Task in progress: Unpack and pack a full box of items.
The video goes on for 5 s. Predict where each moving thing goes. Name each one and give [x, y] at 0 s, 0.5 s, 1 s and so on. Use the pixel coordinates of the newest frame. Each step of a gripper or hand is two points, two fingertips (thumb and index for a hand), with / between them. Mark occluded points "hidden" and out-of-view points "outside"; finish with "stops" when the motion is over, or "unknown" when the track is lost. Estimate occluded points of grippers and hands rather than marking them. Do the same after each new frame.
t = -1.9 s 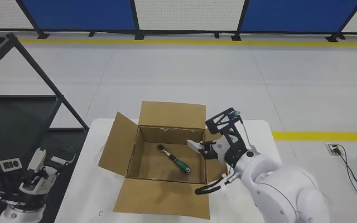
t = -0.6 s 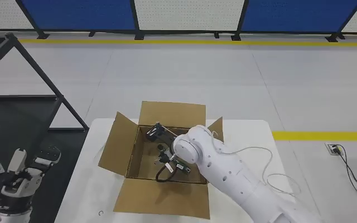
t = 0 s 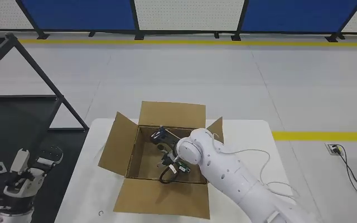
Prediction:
green-handled ratchet wrench: [175, 159] [176, 160] [178, 160] [179, 162] stops
robot's left gripper: [56, 148]/[22, 152] [63, 152]/[30, 156] [58, 152]/[22, 157] [54, 152]/[17, 158] [53, 151]/[16, 156] [51, 150]/[13, 155] [52, 149]/[15, 153] [52, 149]/[15, 153] [48, 151]/[10, 155] stops
robot's right gripper: [157, 167]/[179, 146] [160, 165]/[175, 149] [165, 161]/[175, 153] [167, 166]/[176, 158] [172, 170]/[182, 160] [175, 170]/[181, 164] [185, 170]/[186, 168] [169, 175]/[187, 156] [172, 168]/[181, 161] [172, 168]/[181, 161] [176, 159]/[177, 158]

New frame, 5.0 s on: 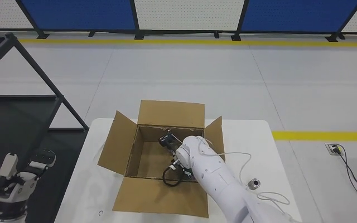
green-handled ratchet wrench: [182, 162] [178, 157] [173, 148] [179, 158] [185, 165] [185, 167] [184, 167] [184, 166] [182, 165] [180, 164] [177, 159]
robot's left gripper: [48, 151]/[9, 156] [54, 150]/[17, 155] [62, 149]/[27, 154] [63, 149]/[29, 154] [59, 149]/[25, 154] [57, 151]/[22, 155] [53, 150]/[16, 153] [52, 147]/[15, 149] [51, 147]/[14, 148] [50, 147]/[12, 149] [56, 146]/[19, 150]
robot's right gripper: [176, 159]/[177, 158] [171, 153]/[171, 152] [167, 145]/[168, 144] [172, 153]/[172, 152] [181, 167]/[182, 166] [179, 165]/[179, 164] [177, 168]/[183, 162] [177, 168]/[183, 164] [178, 171]/[184, 166] [179, 169]/[181, 168] [173, 160]/[175, 158]

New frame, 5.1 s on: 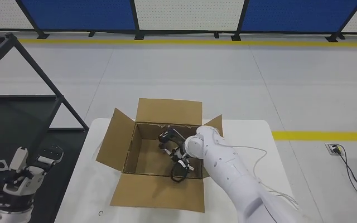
green-handled ratchet wrench: [176, 157] [175, 154] [174, 152] [175, 151] [177, 151] [177, 151] [201, 148] [231, 146] [238, 162] [240, 184] [236, 192]
robot's left gripper: [57, 147]/[20, 150] [59, 148]/[23, 152] [57, 149]/[20, 154] [61, 149]/[26, 154] [65, 147]/[31, 152] [64, 148]/[31, 153] [68, 148]/[36, 151] [75, 147]/[45, 150] [82, 145]/[54, 148] [86, 144]/[60, 146] [85, 144]/[59, 146]
robot's right gripper: [172, 158]/[174, 156] [169, 151]/[171, 150] [170, 152]/[172, 150] [170, 148]/[171, 146] [176, 151]/[178, 148] [176, 151]/[178, 149] [188, 140]/[190, 137] [228, 139]/[230, 138] [243, 160]/[245, 159] [239, 181]/[241, 181] [234, 188]/[235, 188]

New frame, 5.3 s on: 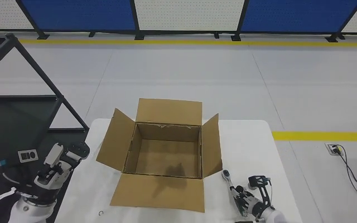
open cardboard box: [163, 153] [163, 153] [163, 153] [163, 153] [163, 153] [163, 153] [158, 164] [160, 166] stops
robot's left gripper: [84, 143]/[57, 146] [85, 143]/[59, 146] [70, 139]/[41, 141] [36, 149]/[1, 151] [51, 149]/[28, 149] [70, 153]/[66, 154] [69, 152]/[64, 153] [70, 154]/[64, 155] [67, 155]/[61, 156] stops
robot's right gripper: [232, 190]/[234, 190] [230, 190]/[239, 189] [227, 179]/[241, 172] [221, 169]/[241, 151] [208, 160]/[229, 147] [204, 151]/[219, 146] [215, 154]/[215, 154] [217, 155]/[217, 155] [217, 158]/[218, 158] [225, 152]/[249, 151] [229, 153]/[255, 150]

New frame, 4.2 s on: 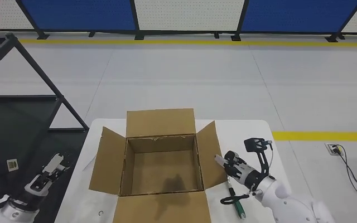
robot's right gripper: [214, 156]/[226, 156] [230, 153]/[255, 150] [231, 154]/[255, 151] [242, 171]/[269, 167] [237, 199]/[265, 184] [239, 203]/[269, 186] [223, 210]/[247, 187] stops

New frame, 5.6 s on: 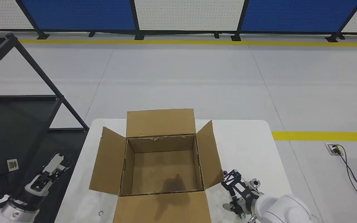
green-handled ratchet wrench: [234, 195] [234, 195] [234, 195] [234, 195] [234, 195] [234, 195] [234, 195] [239, 190] [252, 177] [261, 167] [261, 161]
robot's left gripper: [67, 155]/[59, 156] [67, 155]/[59, 156] [63, 151]/[46, 158] [66, 155]/[51, 165] stops
robot's right gripper: [223, 208]/[248, 185] [223, 208]/[248, 185] [227, 201]/[254, 184] [222, 200]/[249, 182] [222, 200]/[249, 183] [225, 197]/[245, 186] [227, 194]/[238, 189] [235, 187]/[236, 187] [248, 170]/[248, 170] [258, 166]/[259, 165] [253, 149]/[254, 148]

